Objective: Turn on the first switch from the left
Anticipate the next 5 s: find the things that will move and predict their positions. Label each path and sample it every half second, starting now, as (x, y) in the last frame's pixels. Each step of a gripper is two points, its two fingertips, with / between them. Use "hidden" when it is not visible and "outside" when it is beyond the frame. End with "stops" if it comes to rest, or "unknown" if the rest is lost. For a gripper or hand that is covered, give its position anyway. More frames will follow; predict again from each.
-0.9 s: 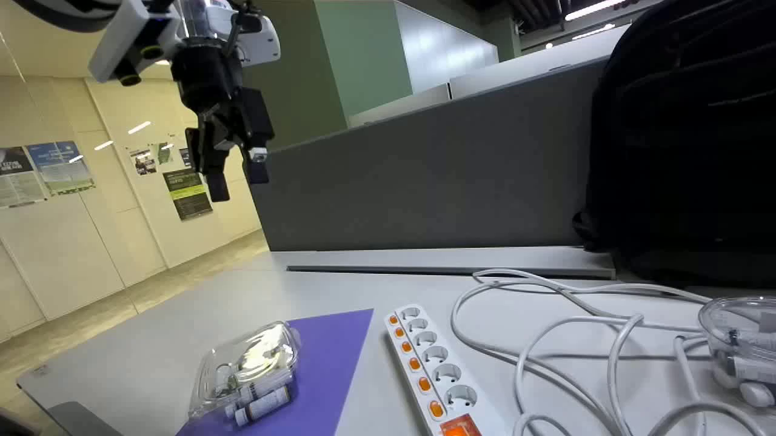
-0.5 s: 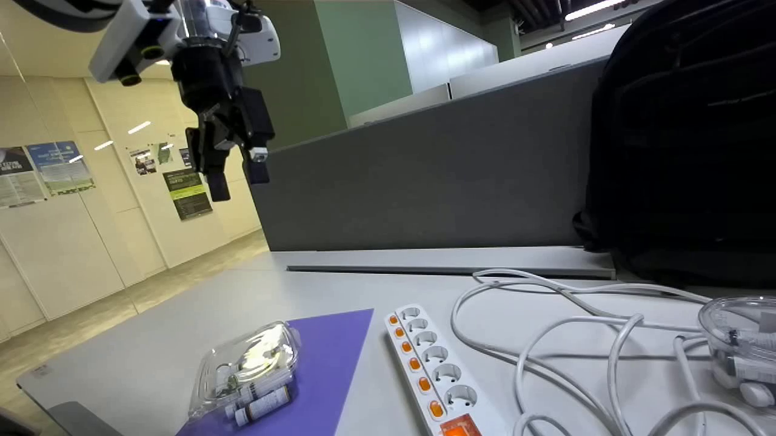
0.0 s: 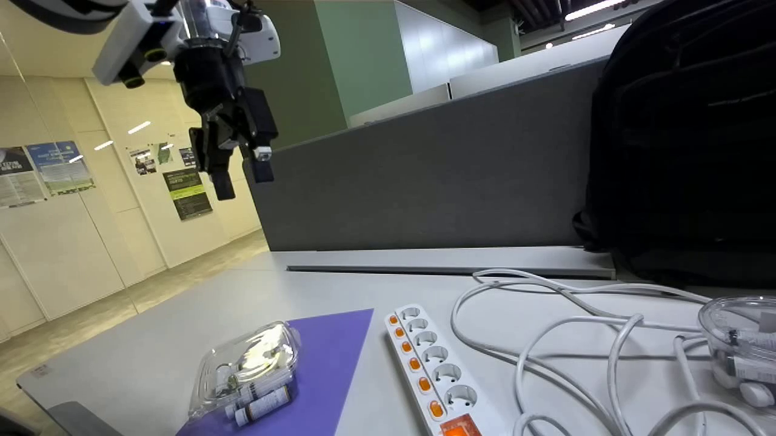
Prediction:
black robot gripper: (227, 197)/(264, 180) (279, 217)/(312, 207) (332, 237)/(359, 233) (374, 256)/(396, 257) (377, 270)/(393, 270) (380, 284)/(390, 282) (382, 297)/(388, 294) (383, 305)/(389, 302) (383, 314)/(389, 310) (384, 316)/(390, 313) (387, 321)/(393, 318)

